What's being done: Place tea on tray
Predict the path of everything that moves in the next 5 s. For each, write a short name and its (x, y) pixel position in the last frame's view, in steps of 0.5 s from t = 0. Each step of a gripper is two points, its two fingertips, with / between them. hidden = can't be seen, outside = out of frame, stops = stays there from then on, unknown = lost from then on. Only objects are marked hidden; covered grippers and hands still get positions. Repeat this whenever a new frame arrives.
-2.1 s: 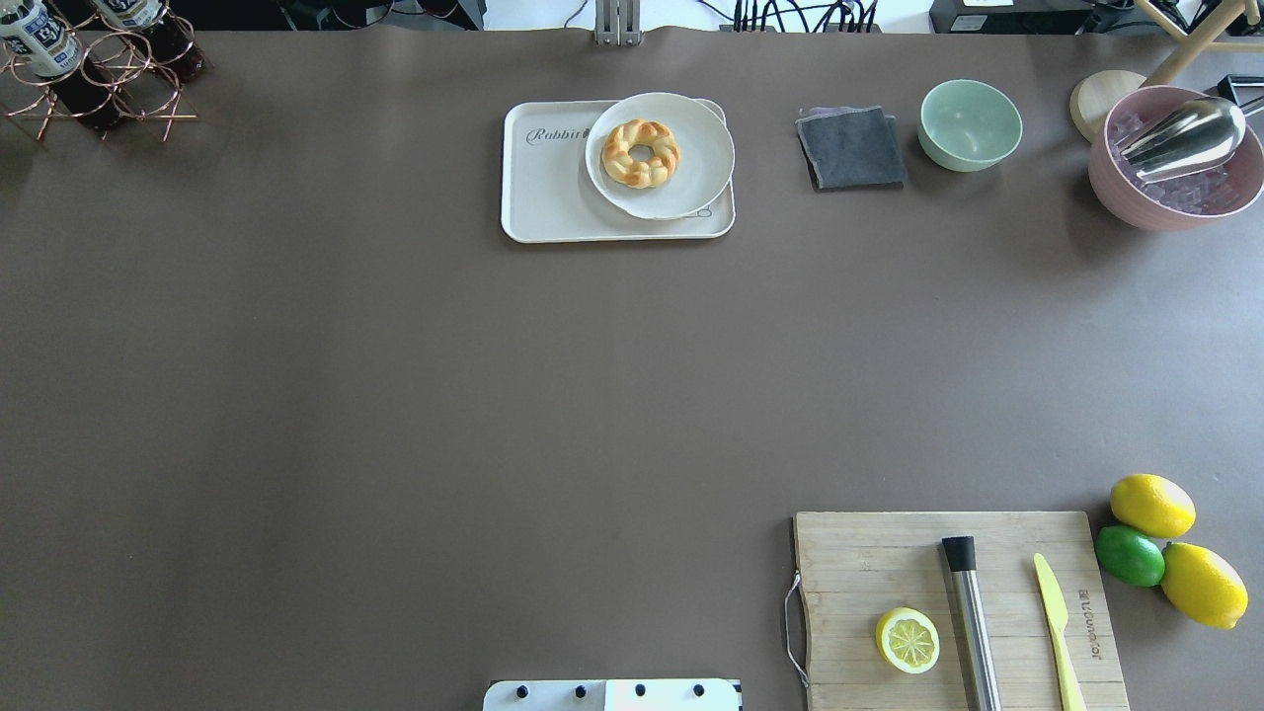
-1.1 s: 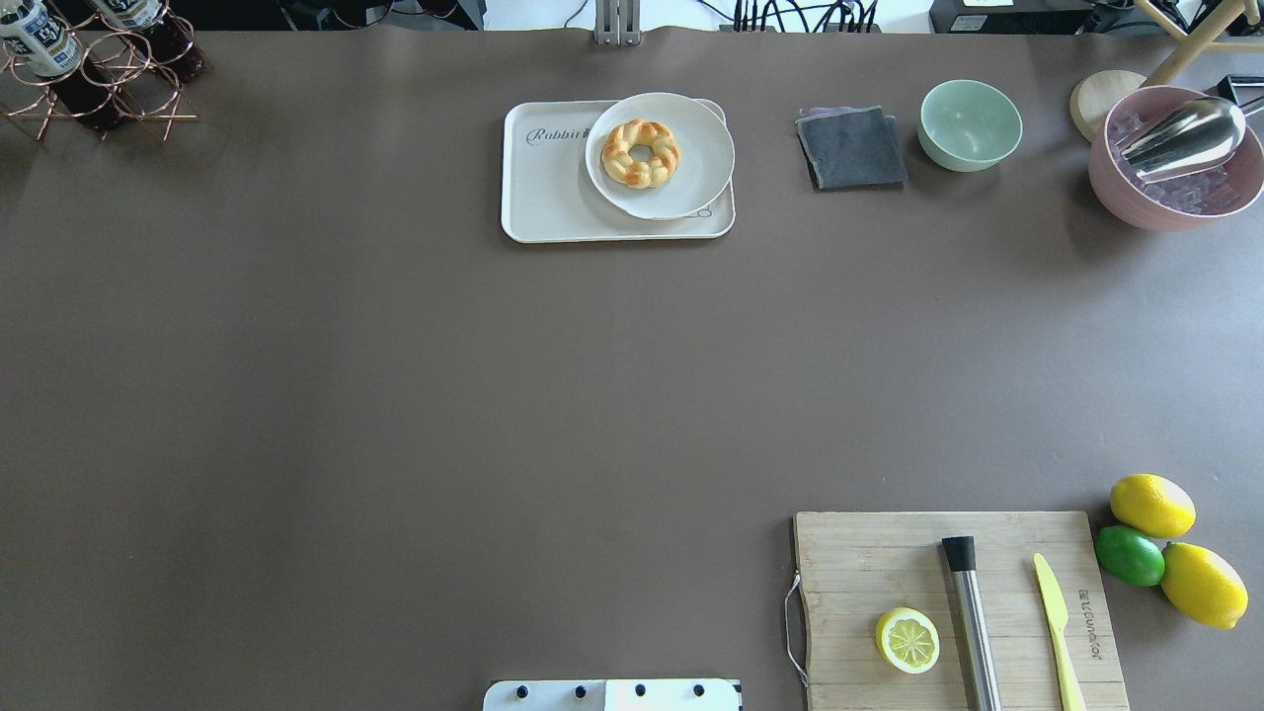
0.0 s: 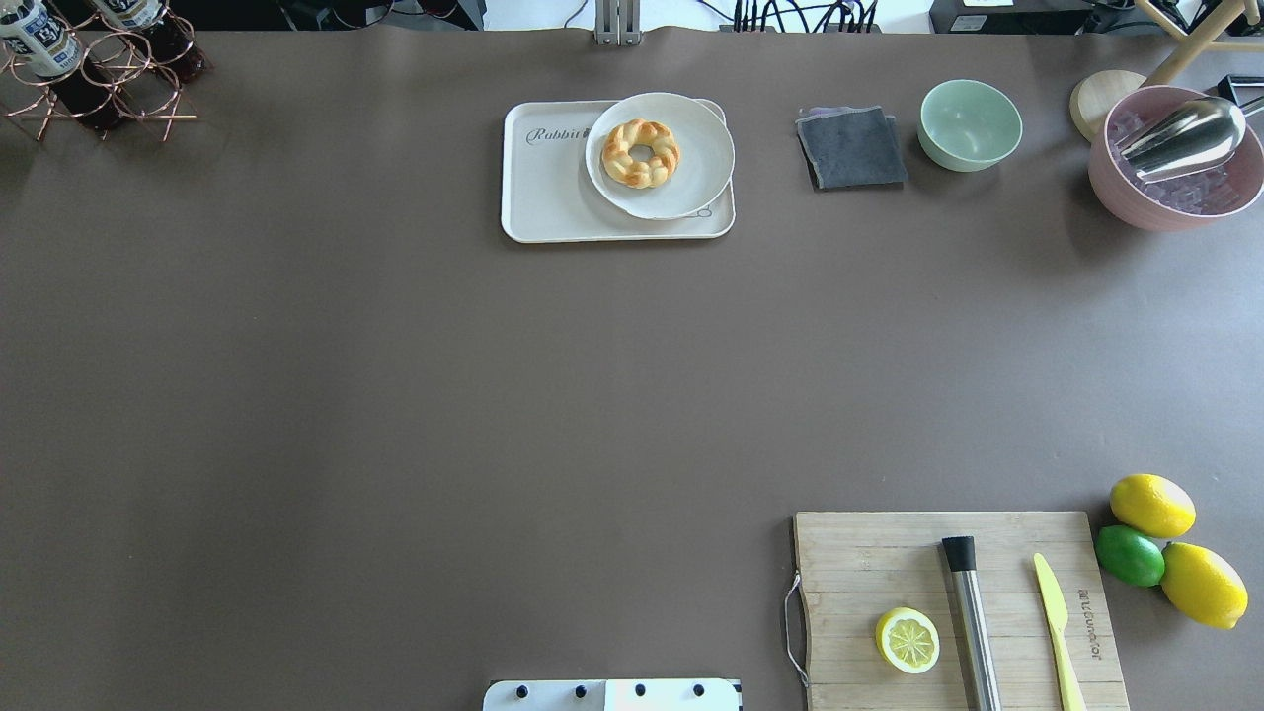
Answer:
robot's left gripper: outside outside outside outside outside outside outside/(17, 1) outside outside outside outside
robot's right gripper: outside outside outside outside (1194, 208)/outside (1166, 194)/(1237, 180) (1161, 191)/(1232, 178) (1156, 184)/(1228, 171) (1152, 179)/(1224, 166) stops

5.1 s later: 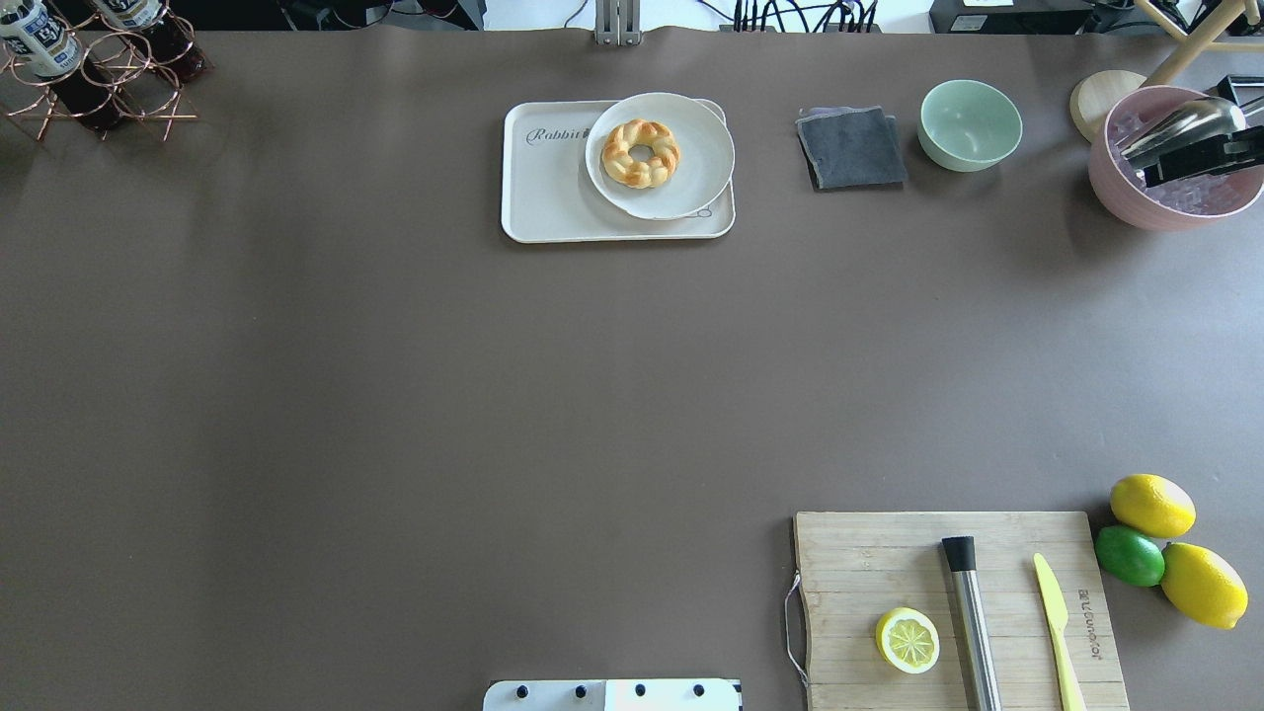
dark tea bottle with white cap: (57, 65) (53, 58) (49, 52) (42, 42) (7, 10) (77, 64) (194, 126) (415, 181) (558, 266) (599, 319) (604, 332)
robot's left gripper: outside outside outside outside outside outside (93, 19)/(119, 22) (351, 80)/(377, 88) (542, 198)/(569, 209) (590, 256)/(618, 268) (604, 285)/(631, 297)
robot's right gripper: (1150, 177)/(1221, 164) (1150, 177)/(1222, 165) (1150, 178)/(1223, 165) (1150, 178)/(1222, 165) (1151, 180)/(1224, 168) (1150, 180)/(1222, 168) (1113, 185)/(1182, 168) (991, 170)/(1053, 144) (895, 161)/(953, 129) (868, 167)/(926, 132) (865, 169)/(923, 134)

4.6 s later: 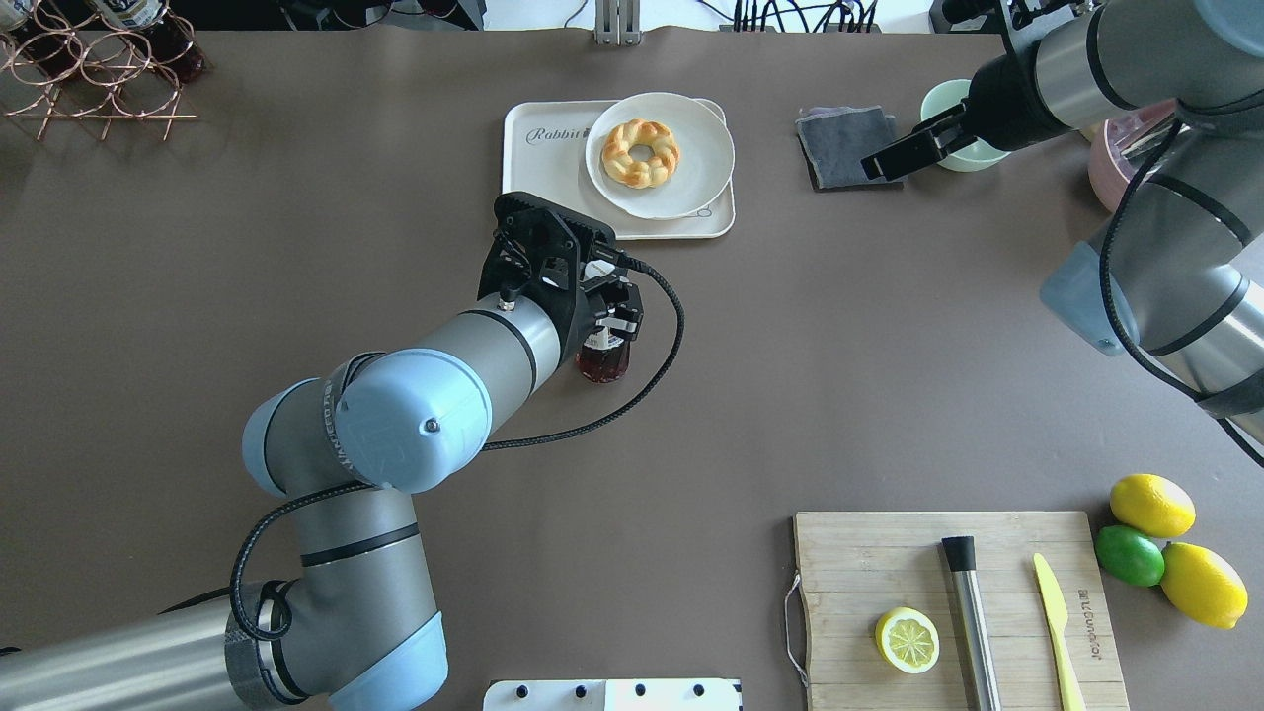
robot's left gripper: (595, 267)/(623, 279) (604, 286)/(632, 299) (579, 268)/(657, 302) (445, 209)/(522, 233) (87, 184)/(155, 197) outside outside outside outside outside outside
robot's right gripper: (866, 168)/(925, 132) (865, 170)/(923, 134) (861, 171)/(919, 135) (772, 177)/(835, 149) (656, 241)/(726, 211) (559, 325)/(643, 291) (574, 322)/(657, 289) (572, 320)/(653, 288) (564, 326)/(639, 297) (571, 320)/(633, 296) (573, 311)/(630, 289)

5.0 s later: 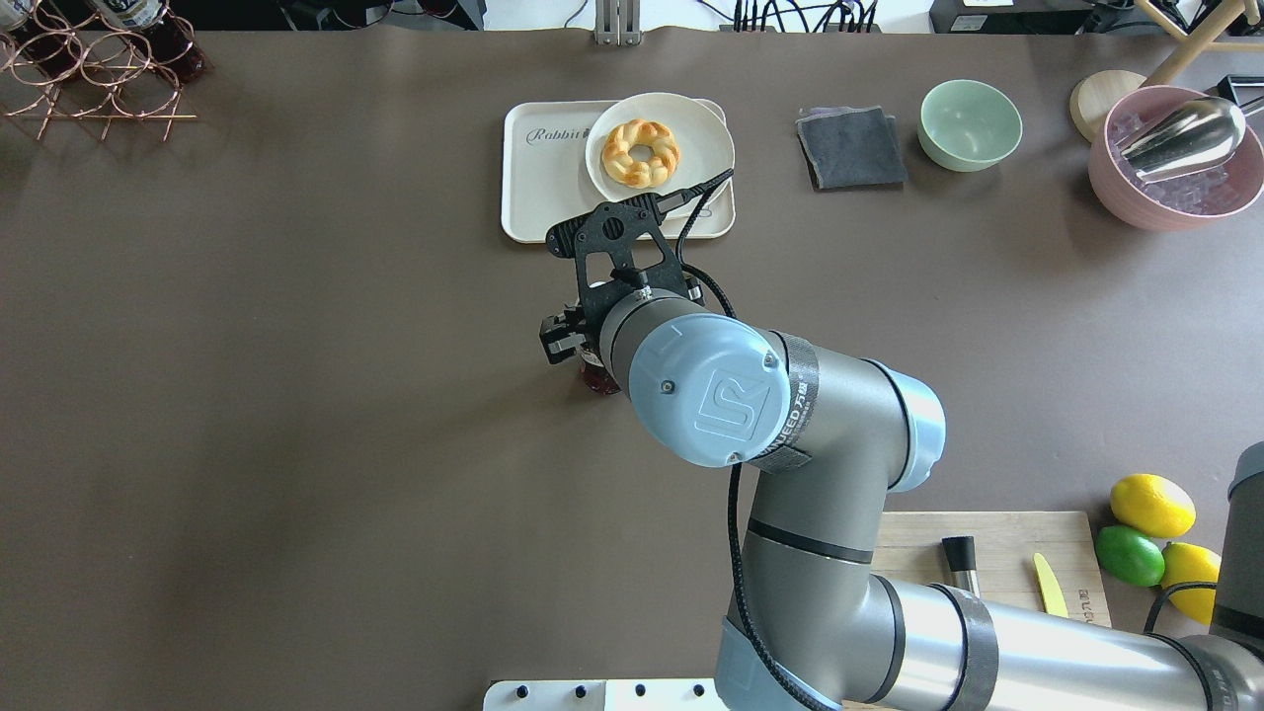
dark tea bottle with white cap: (604, 340) (604, 339) (601, 336) (588, 318) (556, 216) (536, 153) (524, 115) (531, 127) stops
robot's right gripper: (573, 311)/(630, 289) (571, 301)/(623, 281) (574, 295)/(607, 283) (566, 277)/(596, 267) (543, 165)/(575, 157) (498, 61)/(528, 56) (497, 45)/(526, 41) (506, 56)/(534, 52) (507, 66)/(534, 62) (482, 59)/(553, 49) (539, 12)/(620, 8)

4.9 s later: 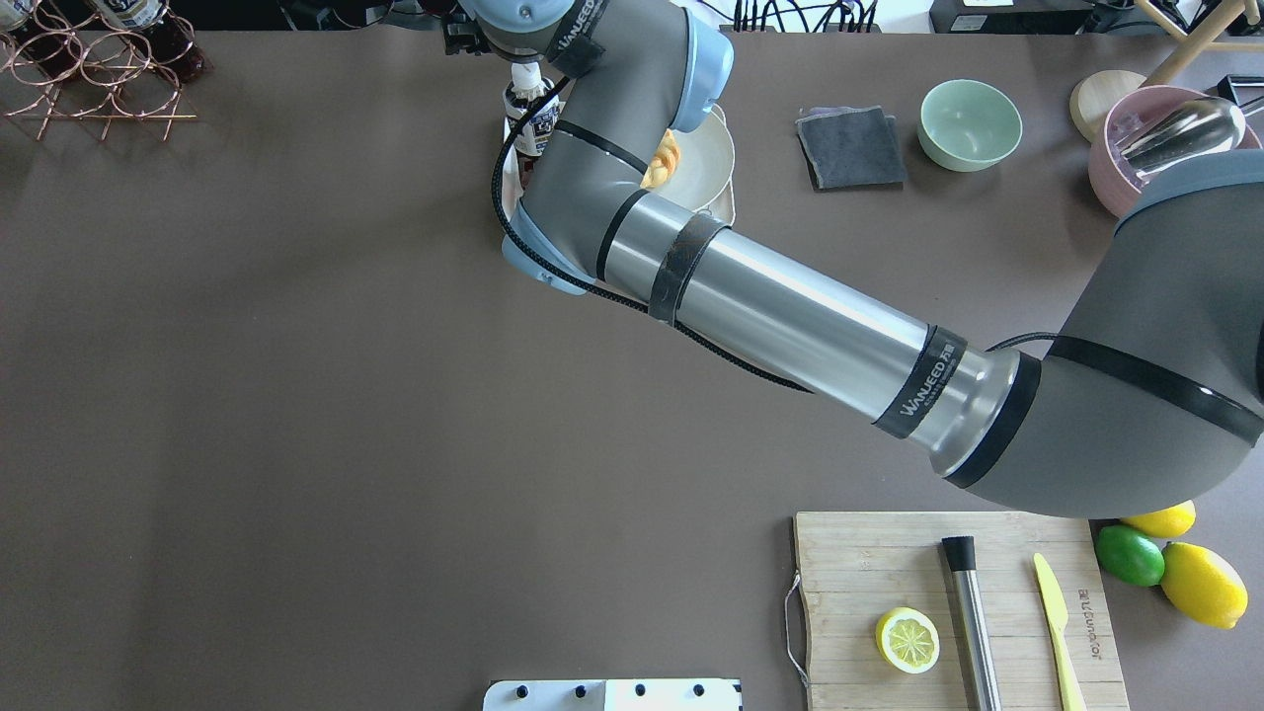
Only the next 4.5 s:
robot's right gripper: (512, 19)/(592, 14) (662, 15)/(745, 5) (926, 78)/(1009, 57) (1233, 223)/outside outside outside outside outside outside outside

